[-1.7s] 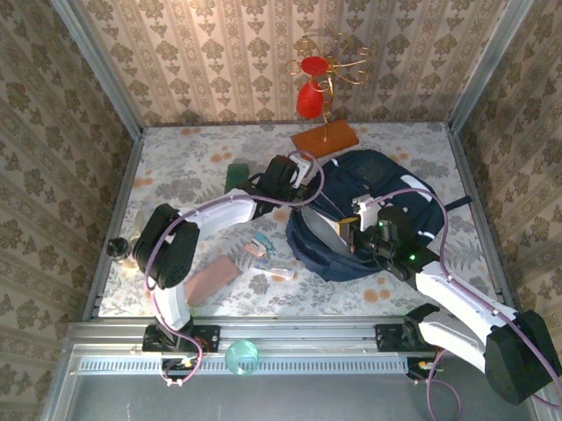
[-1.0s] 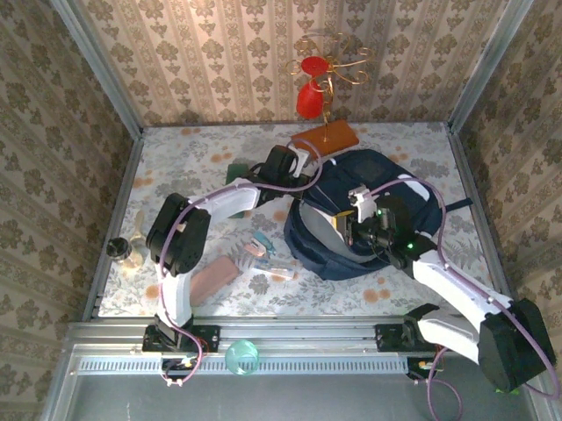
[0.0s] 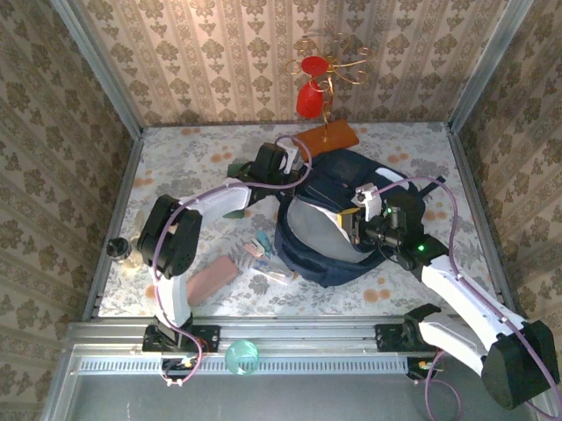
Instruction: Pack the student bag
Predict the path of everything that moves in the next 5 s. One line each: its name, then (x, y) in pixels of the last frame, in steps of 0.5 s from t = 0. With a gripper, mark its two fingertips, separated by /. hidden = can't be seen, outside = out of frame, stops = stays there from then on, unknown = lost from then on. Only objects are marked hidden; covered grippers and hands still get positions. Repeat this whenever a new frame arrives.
navy blue backpack: (346, 216) (347, 214) (349, 213) (347, 213) (344, 210) (341, 208) (341, 208) (338, 207) (336, 206) (336, 203) (336, 201)
dark green case: (235, 190) (235, 190) (235, 190) (235, 190) (235, 190) (235, 190) (235, 190) (260, 183) (292, 179) (309, 185) (326, 191)
robot's left gripper: (297, 176)/(297, 176) (306, 167)/(306, 167) (310, 165)/(311, 165) (265, 159)/(279, 159) (235, 198)/(255, 197) (222, 195)/(250, 197) (224, 192)/(247, 193) (229, 188)/(247, 186) (294, 190)/(307, 182) (319, 189)/(331, 180) (314, 192)/(333, 181)
robot's right gripper: (340, 215)/(341, 215) (345, 211)/(346, 211) (347, 209)/(348, 208) (351, 190)/(352, 190) (350, 176)/(351, 176) (346, 173)/(347, 173) (344, 175)/(345, 175) (340, 174)/(341, 174) (335, 158)/(336, 159) (332, 150)/(334, 150) (331, 150)/(332, 151)

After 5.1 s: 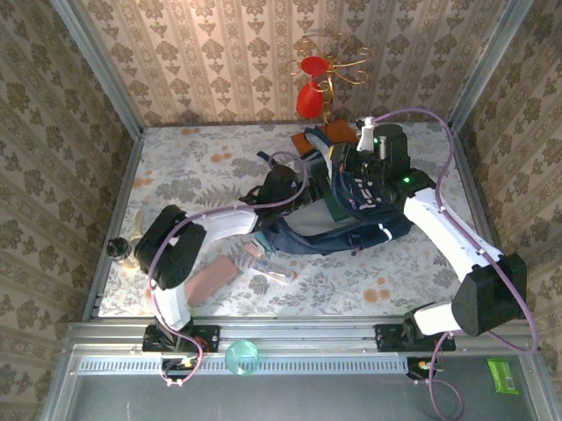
pink pencil case: (208, 281) (208, 281) (208, 281) (206, 277) (204, 273) (202, 268) (221, 244) (245, 215) (293, 192) (312, 190) (315, 196)
robot's left gripper: (309, 193)/(328, 184) (232, 220)/(261, 221) (208, 260)/(239, 270) (197, 270)/(229, 274) (189, 258)/(220, 255) (186, 259)/(217, 254) (194, 260)/(214, 256) (219, 216)/(237, 209) (287, 187)/(302, 179) (304, 187)/(320, 176) (292, 191)/(315, 182)
robot's right gripper: (331, 151)/(332, 151) (331, 160)/(332, 160) (332, 158)/(333, 158) (331, 158)/(332, 158) (330, 158)/(331, 158) (330, 159)/(331, 159) (330, 161)/(331, 161) (330, 162)/(331, 162) (333, 164)/(334, 164) (334, 158)/(335, 159) (335, 159)/(336, 159)

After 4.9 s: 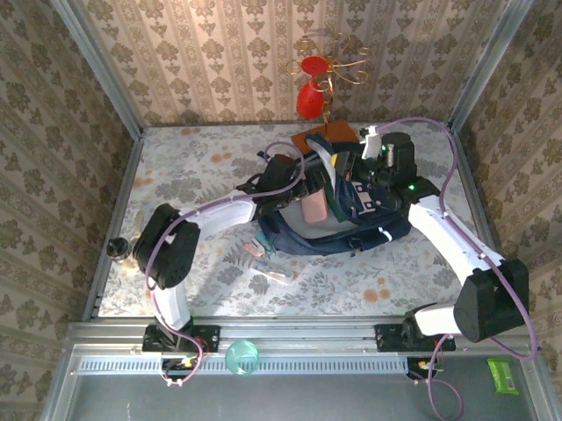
navy blue backpack: (335, 201) (347, 203) (359, 206) (371, 208) (369, 209) (358, 214) (347, 217) (337, 206) (333, 206) stops
pink pencil case: (313, 195) (327, 201) (341, 207) (355, 213) hidden hidden hidden hidden (353, 223) hidden hidden
robot's left gripper: (298, 190)/(320, 179) (260, 186)/(285, 183) (284, 198)/(288, 198) (323, 228)/(323, 228) (321, 220)/(321, 220) (306, 212)/(307, 212) (302, 217)/(303, 217) (346, 243)/(348, 244) (352, 235)/(367, 246) (329, 256)/(342, 274) (286, 219)/(305, 226)
robot's right gripper: (335, 158)/(336, 158) (335, 163)/(336, 163) (351, 159)/(352, 159) (359, 188)/(368, 187) (369, 196)/(371, 196) (400, 191)/(420, 201) (380, 200)/(395, 212) (342, 160)/(355, 168) (350, 159)/(367, 165) (365, 185)/(383, 192) (367, 223)/(384, 230)

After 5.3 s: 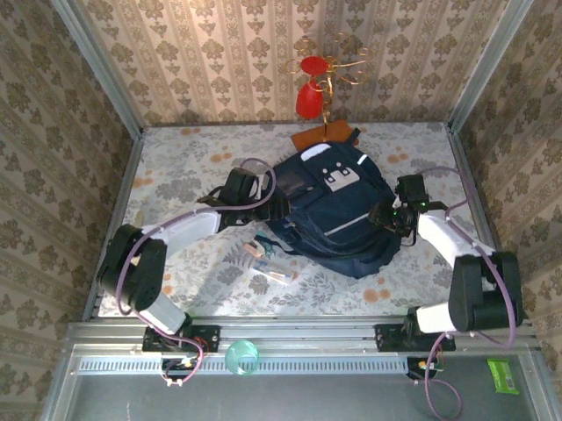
navy blue backpack: (333, 209) (341, 200) (342, 198) (342, 197) (342, 198) stops
robot's left gripper: (265, 210)/(287, 207) (284, 210)/(304, 208) (295, 210)/(303, 209) (301, 209)/(302, 209) (303, 211)/(304, 211) (304, 211)/(305, 211) (306, 210)/(306, 210) (306, 210)/(306, 210) (306, 210)/(306, 210) (308, 211)/(308, 211) (303, 211)/(304, 211)
robot's right gripper: (374, 218)/(388, 225) (382, 196)/(397, 204) (353, 193)/(369, 196) (303, 239)/(315, 238) (300, 234)/(314, 236) (300, 230)/(314, 233) (309, 229)/(317, 230) (305, 228)/(314, 230) (313, 228)/(315, 228) (320, 230)/(320, 231) (334, 236)/(334, 236)

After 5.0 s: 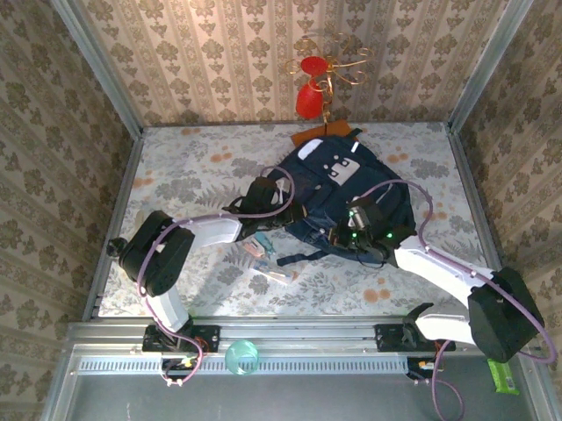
robot's right gripper: (333, 236)/(334, 236) (324, 246)/(328, 246) (306, 240)/(315, 241) (310, 235)/(318, 237) (311, 233)/(320, 235) (316, 233)/(319, 234) (324, 234)/(325, 234) (339, 240)/(340, 240) (345, 245)/(346, 245) (323, 243)/(331, 243) (321, 244)/(331, 246)

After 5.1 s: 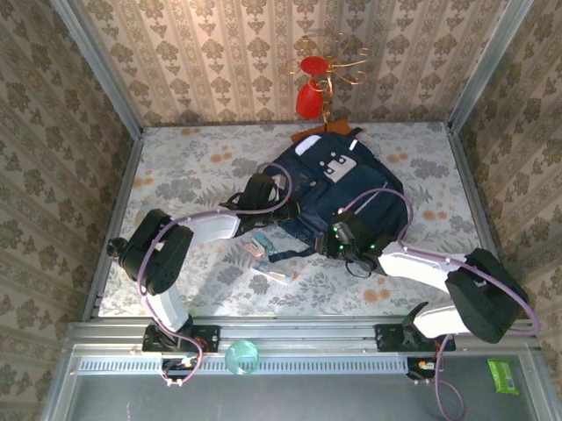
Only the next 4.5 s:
navy blue backpack: (338, 196) (338, 195) (338, 195) (338, 195) (340, 196) (344, 198) (344, 196) (337, 196) (332, 199) (327, 203)
robot's left gripper: (298, 208)/(298, 208) (297, 207)/(298, 207) (298, 207)/(298, 207) (298, 207)/(298, 207) (300, 209)/(301, 209) (303, 209)/(303, 209) (303, 206)/(303, 206) (292, 198)/(292, 198) (277, 197)/(289, 195) (298, 201)/(309, 218)
robot's right gripper: (321, 243)/(331, 245) (321, 239)/(327, 240) (321, 235)/(326, 236) (320, 236)/(324, 237) (331, 237)/(332, 237) (348, 241)/(349, 241) (361, 240)/(362, 240) (368, 235)/(370, 235) (356, 238)/(357, 238) (341, 234)/(342, 234)

